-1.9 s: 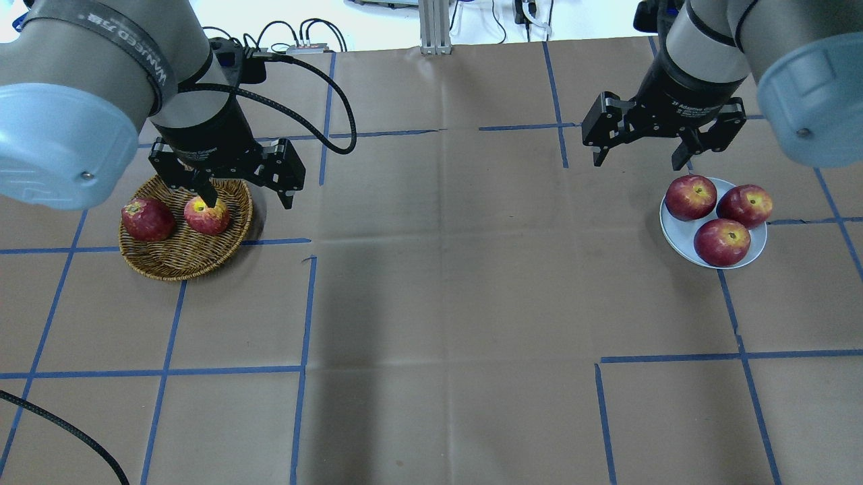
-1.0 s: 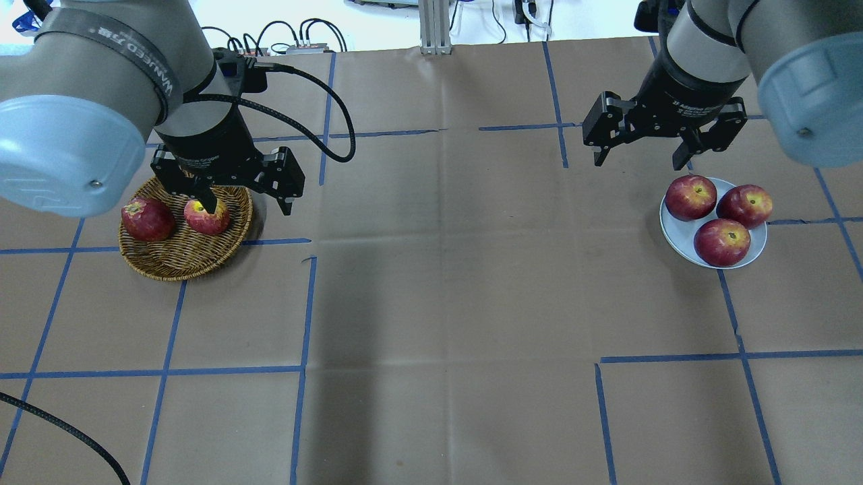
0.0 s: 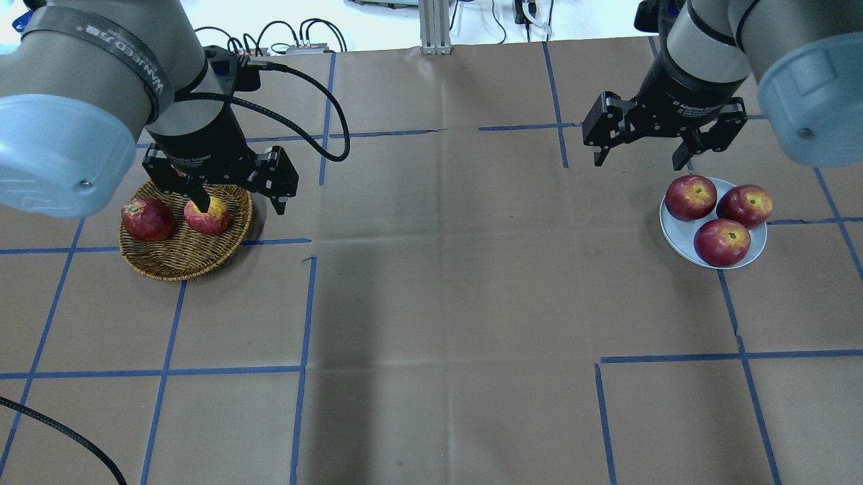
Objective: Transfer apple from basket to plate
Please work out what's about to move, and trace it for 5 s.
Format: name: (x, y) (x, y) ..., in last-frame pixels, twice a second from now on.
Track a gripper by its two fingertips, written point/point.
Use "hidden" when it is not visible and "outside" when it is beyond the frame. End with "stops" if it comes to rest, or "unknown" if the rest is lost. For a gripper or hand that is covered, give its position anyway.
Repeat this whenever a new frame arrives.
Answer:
red-yellow apple: (206, 214) (206, 214) (206, 214) (206, 214) (206, 214) (206, 214) (205, 213) (204, 203) (259, 182) (376, 202) (431, 213)
robot's left gripper: (210, 206)/(279, 208) (193, 200)/(260, 206) (133, 180)/(192, 189) (153, 180)/(202, 188) (165, 195)/(210, 200) (177, 203)/(220, 206) (189, 213)/(230, 215) (190, 205)/(219, 206) (243, 181)/(276, 181) (360, 205)/(392, 201) (415, 216)/(445, 213)

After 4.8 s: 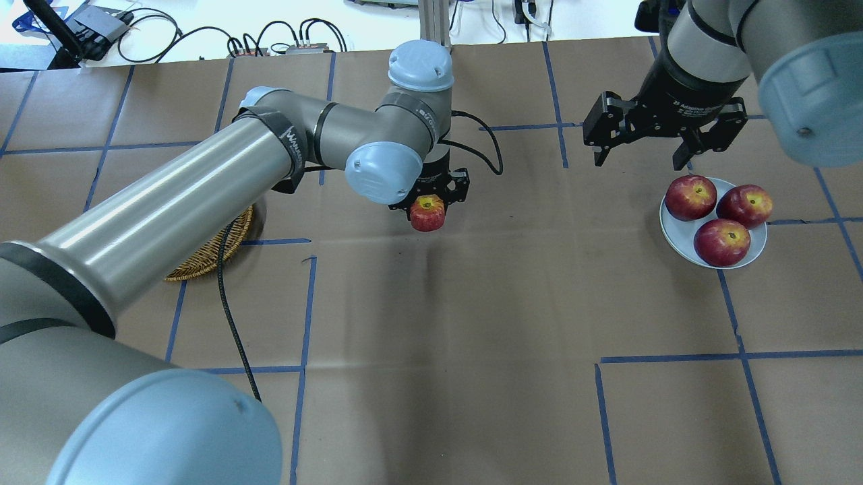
robot's left gripper: (407, 214)/(438, 211) (422, 220)/(451, 217) (421, 220)/(460, 215) (415, 207)/(463, 201) (335, 164)/(393, 161) (220, 169)/(287, 170) (196, 210)/(267, 213) (178, 211)/(251, 216) (177, 209)/(250, 214) (215, 218)/(284, 218) (222, 219)/(290, 218)
robot's right gripper: (601, 159)/(673, 163) (601, 159)/(673, 164) (601, 160)/(673, 164) (601, 160)/(673, 164) (600, 160)/(672, 164) (595, 155)/(666, 159) (493, 150)/(557, 156) (418, 178)/(473, 183) (418, 200)/(466, 203) (421, 211)/(466, 214) (424, 215)/(464, 217)

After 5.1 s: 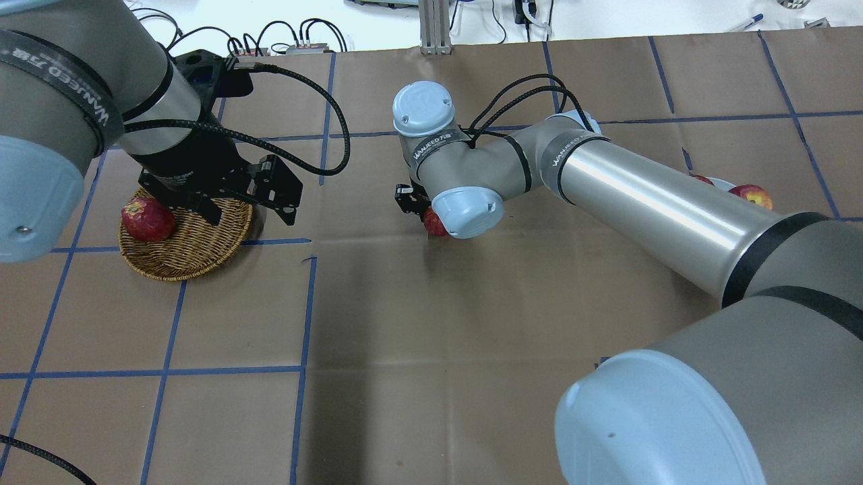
red-yellow apple: (441, 216) (445, 192) (553, 164) (672, 146) (744, 169) (751, 189) (744, 194) (736, 198) stops
robot's right gripper: (426, 215)/(461, 217) (432, 193)/(461, 196) (509, 152)/(543, 153) (650, 145)/(686, 142) (733, 175)/(768, 171) (728, 192)/(760, 188) (721, 199)/(752, 196) (718, 196)/(761, 191) (722, 186)/(776, 180) (705, 181)/(767, 177) (643, 182)/(717, 185)

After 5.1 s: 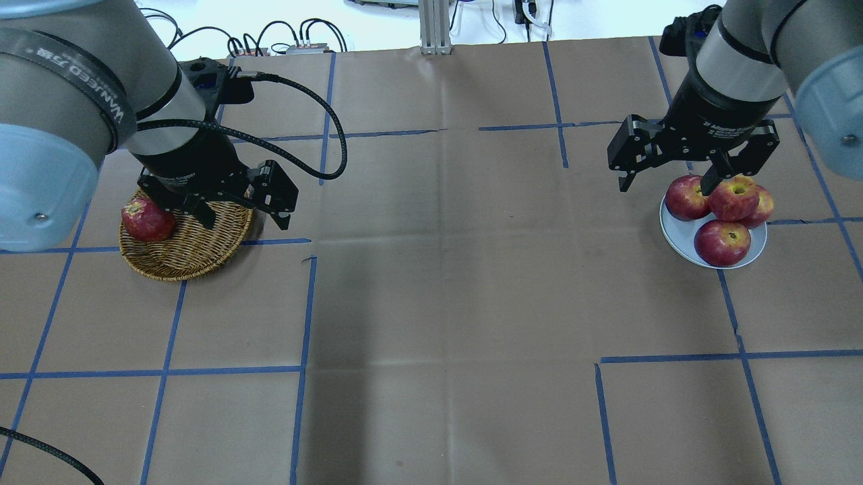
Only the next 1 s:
robot's right gripper: (628, 184)/(703, 188) (607, 181)/(682, 184) (605, 172)/(678, 174)

